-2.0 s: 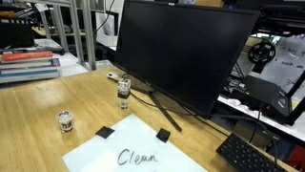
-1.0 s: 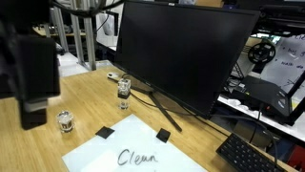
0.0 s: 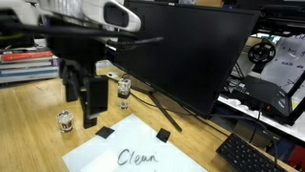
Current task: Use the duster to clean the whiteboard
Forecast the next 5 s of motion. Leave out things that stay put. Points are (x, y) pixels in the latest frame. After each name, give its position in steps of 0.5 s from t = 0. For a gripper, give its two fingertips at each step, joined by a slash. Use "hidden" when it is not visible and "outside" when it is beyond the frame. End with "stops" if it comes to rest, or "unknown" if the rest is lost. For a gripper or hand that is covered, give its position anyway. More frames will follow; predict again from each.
gripper: (92, 124)/(74, 101) (154, 152)/(141, 124) (163, 158)/(151, 128) (172, 161)/(167, 131) outside/(189, 150) outside/(196, 152) outside/(201, 165) outside outside outside outside

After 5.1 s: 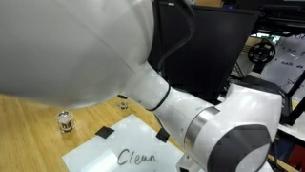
black duster: hidden hidden (194, 166) (179, 158) (176, 158) (175, 156) (172, 155) (170, 154) (173, 158) (171, 158) (170, 157)
gripper: outside outside outside/(193, 162) (173, 164)/(178, 153) (168, 161)/(175, 151) (168, 159)/(175, 149) (165, 158)/(173, 149) (161, 153)/(172, 148) (164, 156)/(175, 152) (163, 156)/(175, 152) (161, 155)/(173, 152)

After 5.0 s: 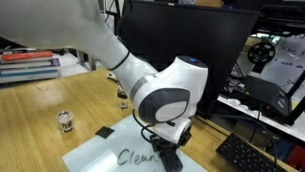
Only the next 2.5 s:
black duster: (170, 157) (163, 156) (163, 156) (163, 158) (158, 158) (148, 155)
gripper: (161, 155)/(173, 152) (155, 152)/(167, 149) (155, 152)/(167, 149) (155, 152)/(167, 149) (150, 155)/(163, 152) (139, 151)/(152, 147)

